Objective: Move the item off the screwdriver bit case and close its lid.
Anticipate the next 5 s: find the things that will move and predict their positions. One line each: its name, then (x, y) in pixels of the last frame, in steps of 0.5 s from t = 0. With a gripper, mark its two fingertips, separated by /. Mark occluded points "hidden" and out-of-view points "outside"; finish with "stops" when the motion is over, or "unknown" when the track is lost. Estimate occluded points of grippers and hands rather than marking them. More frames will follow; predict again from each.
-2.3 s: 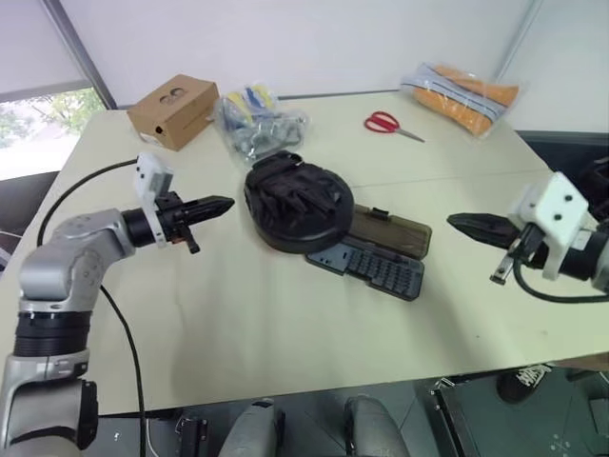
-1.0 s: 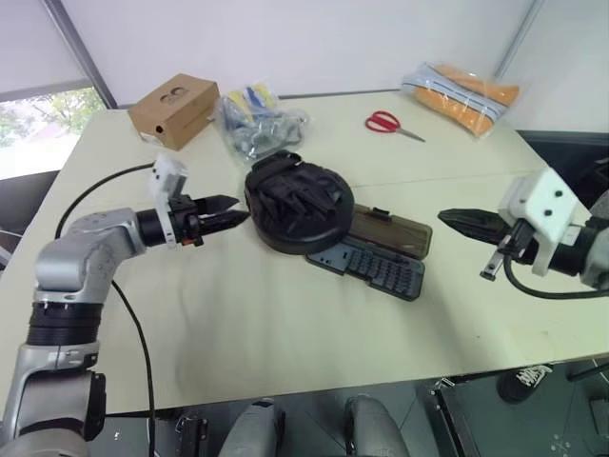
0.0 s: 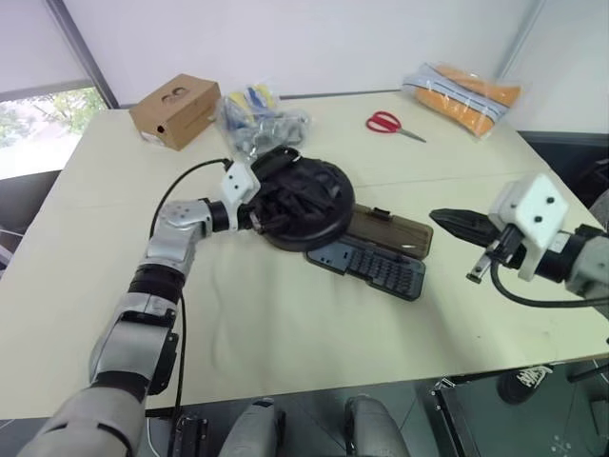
black punching mitt: (300, 199) (291, 189) (221, 167) (131, 179) (79, 214) (62, 229) stops
left gripper: (278, 187)/(288, 220) (275, 185)/(280, 199) (200, 160)/(204, 169) (105, 170)/(110, 179) (69, 204)/(74, 212) (53, 213)/(86, 216) (118, 199)/(161, 205) (238, 177)/(268, 195) (259, 190)/(284, 212) (267, 197)/(291, 221) (265, 201)/(289, 224)
right gripper: (431, 212)/(429, 215) (429, 211)/(428, 214) (409, 210)/(408, 213) (383, 209)/(382, 212) (378, 211)/(377, 214) (382, 213)/(381, 216) (400, 207)/(391, 216) (426, 196)/(406, 214) (437, 209)/(410, 231) (433, 227)/(416, 239) (410, 229)/(406, 233)

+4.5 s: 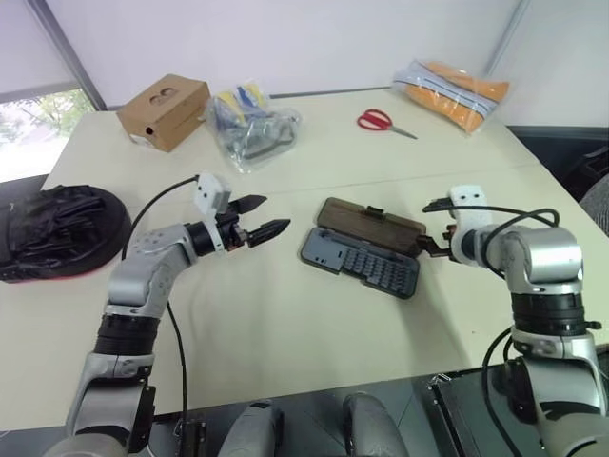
screwdriver bit case: (364, 248) (374, 259) (364, 273) (355, 284) (346, 290) (344, 297) stops
left gripper: (267, 197)/(291, 221) (265, 201)/(289, 224) (261, 199)/(287, 222) (259, 199)/(285, 221) (258, 198)/(284, 220) (260, 198)/(285, 220) (261, 197)/(286, 219) (273, 211)/(292, 237) (288, 245)/(300, 267) (301, 301)/(307, 309) (307, 327)/(308, 331)
right gripper: (433, 227)/(416, 239) (410, 229)/(406, 233) (396, 233)/(393, 236) (383, 235)/(380, 238) (382, 244)/(379, 248) (383, 248)/(382, 252) (392, 253)/(385, 264) (404, 219)/(384, 242) (411, 193)/(380, 222) (400, 195)/(367, 223) (382, 212)/(355, 241)

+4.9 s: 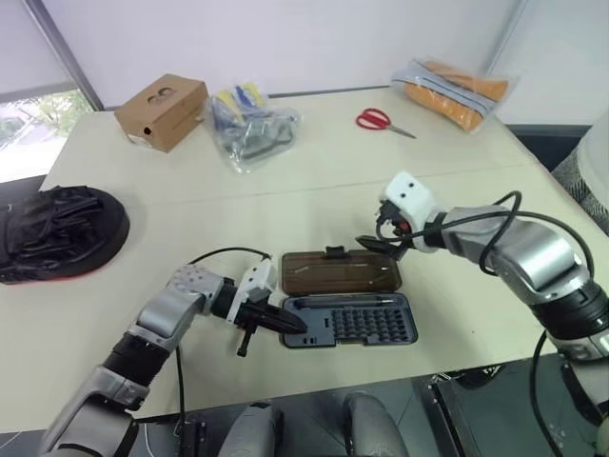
left gripper: (306, 328)/(307, 331) (308, 327)/(309, 331) (310, 327)/(310, 330) (308, 324)/(308, 328) (305, 320)/(305, 324) (290, 294)/(290, 298) (270, 251)/(270, 253) (278, 239)/(280, 243) (291, 245)/(295, 250) (296, 253)/(299, 257) (299, 285)/(300, 289)
right gripper: (383, 210)/(355, 239) (374, 219)/(354, 250) (364, 228)/(353, 262) (361, 239)/(352, 258) (358, 249)/(354, 256) (357, 248)/(355, 253) (351, 241)/(350, 246) (348, 238)/(348, 243) (365, 217)/(362, 242) (400, 187)/(390, 238) (417, 194)/(400, 242)

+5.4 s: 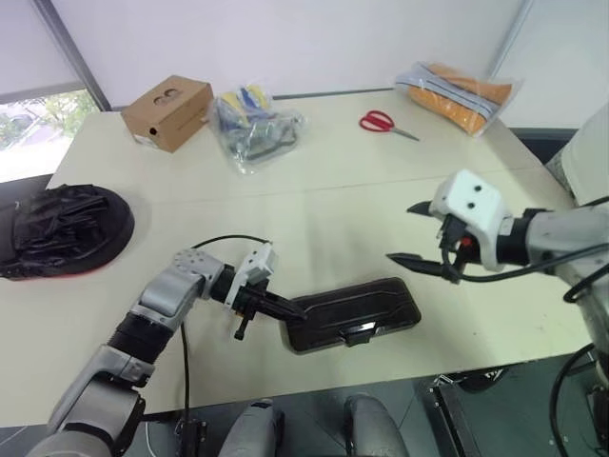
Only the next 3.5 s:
left gripper: (306, 315)/(306, 319) (314, 293)/(314, 296) (324, 265)/(324, 268) (335, 276)/(335, 280) (339, 283)/(339, 286) (339, 283)/(338, 287) (328, 266)/(327, 269) (309, 254)/(309, 257)
right gripper: (406, 210)/(385, 255) (374, 276)/(362, 304) (348, 343)/(346, 348) (349, 346)/(347, 351) (349, 340)/(347, 344) (352, 334)/(350, 338) (371, 332)/(370, 335) (397, 323)/(395, 327)

